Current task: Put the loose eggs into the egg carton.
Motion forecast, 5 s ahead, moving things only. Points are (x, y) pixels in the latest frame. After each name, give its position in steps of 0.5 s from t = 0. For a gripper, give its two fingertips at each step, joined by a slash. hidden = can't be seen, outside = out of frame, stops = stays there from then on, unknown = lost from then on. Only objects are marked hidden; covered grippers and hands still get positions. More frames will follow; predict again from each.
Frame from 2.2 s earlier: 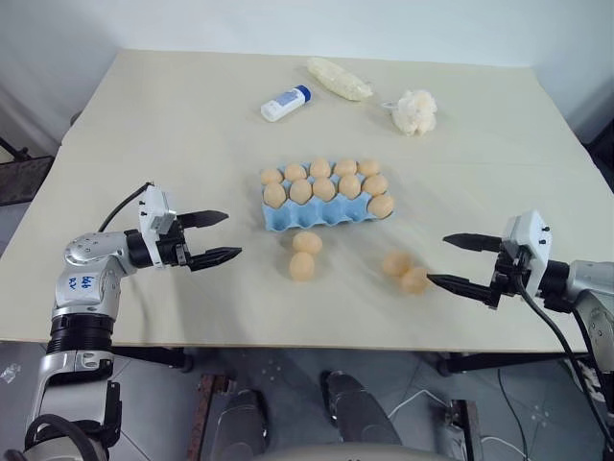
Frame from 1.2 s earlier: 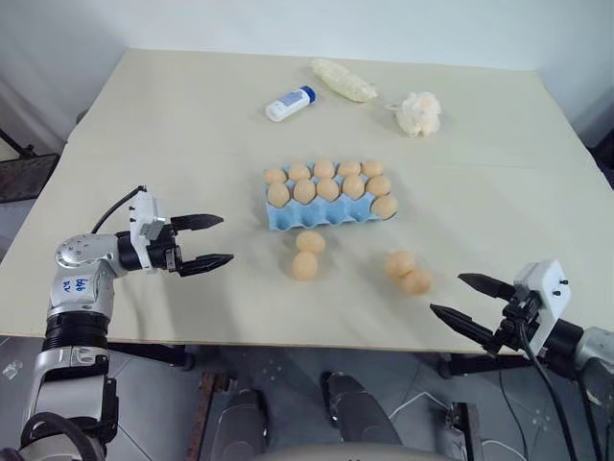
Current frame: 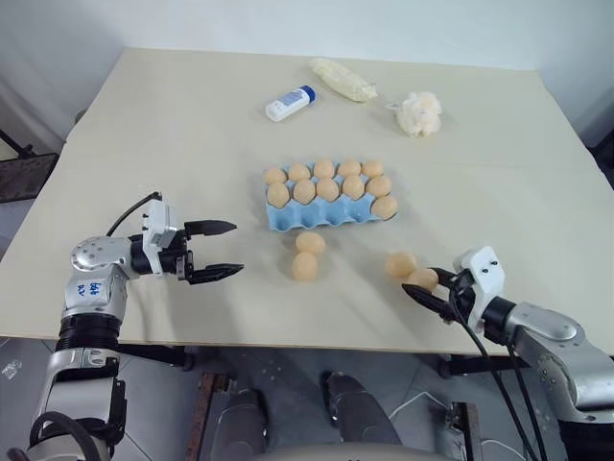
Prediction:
brown egg: (422, 280) (410, 226) (371, 197) (360, 204) (361, 208) (359, 206) (359, 206) (359, 206) hidden hidden hidden
brown egg: (401, 264) (397, 263) (395, 262) (398, 263) (400, 264) (398, 262) (399, 262) (400, 261) (379, 242) (349, 222) (325, 206)
left gripper: (237, 227)/(245, 266) (240, 221)/(249, 261) (242, 216)/(252, 256) (241, 212)/(252, 252) (241, 208)/(252, 248) (241, 206)/(252, 246) (240, 207)/(252, 247) (239, 208)/(250, 249) (235, 209)/(248, 248) (232, 209)/(246, 248) (229, 207)/(244, 248)
right gripper: (429, 268)/(401, 284) (416, 213)/(388, 230) (377, 179)/(350, 198) (386, 188)/(358, 214) (429, 225)/(402, 257) (446, 254)/(420, 285) (417, 240)/(393, 267) (391, 245)/(376, 261) (374, 222)/(355, 242) (349, 197)/(325, 222) (328, 176)/(302, 206)

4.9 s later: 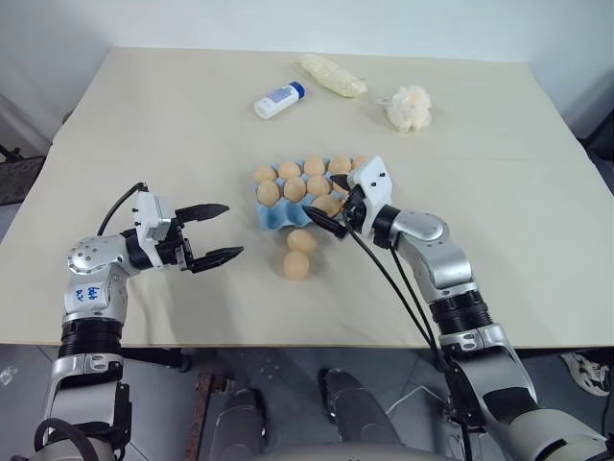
brown egg: hidden hidden (352, 206) (354, 206) (358, 207) (359, 207) (360, 207) (361, 208) (363, 209) (369, 210) (369, 210)
brown egg: (325, 206) (326, 206) (327, 207) (328, 208) (332, 208) (333, 208) (334, 208) (335, 209) (337, 210) (343, 210) (343, 210)
brown egg: (296, 265) (297, 265) (298, 264) (300, 264) (304, 264) (305, 264) (306, 265) (308, 262) (310, 247) (310, 203) (315, 213)
brown egg: (301, 241) (302, 241) (303, 241) (305, 241) (308, 242) (310, 242) (310, 242) (311, 242) (313, 244) (319, 250) (318, 251)
left gripper: (229, 208)/(244, 248) (221, 205)/(239, 243) (212, 205)/(238, 240) (215, 220)/(252, 246) (242, 231)/(281, 250) (279, 240)/(316, 259) (295, 249)/(329, 269) (301, 249)/(328, 265) (304, 235)/(323, 246) (301, 189)/(326, 200) (308, 185)/(343, 207)
right gripper: (329, 177)/(301, 206) (370, 195)/(350, 232) (413, 216)/(401, 260) (420, 217)/(413, 264) (424, 215)/(418, 262) (420, 221)/(416, 266) (420, 223)/(415, 268) (421, 223)/(414, 267) (423, 223)/(415, 266) (426, 220)/(416, 263) (430, 222)/(418, 265)

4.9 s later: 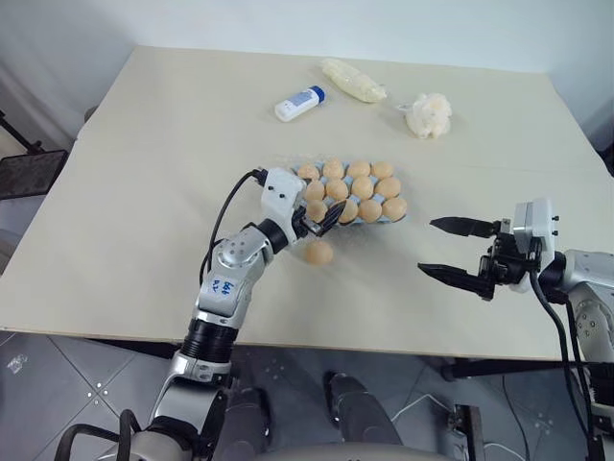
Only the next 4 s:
brown egg: (319, 252) (318, 247) (319, 249) (319, 250) (319, 249) (315, 240) (307, 213) (289, 215) (287, 216)
left gripper: (311, 180)/(346, 201) (299, 205)/(332, 230) (239, 272)/(265, 299) (278, 247)/(306, 275) (301, 235)/(329, 261) (311, 222)/(337, 245) (308, 200)/(329, 215) (278, 191)/(310, 210) (276, 213)/(305, 238)

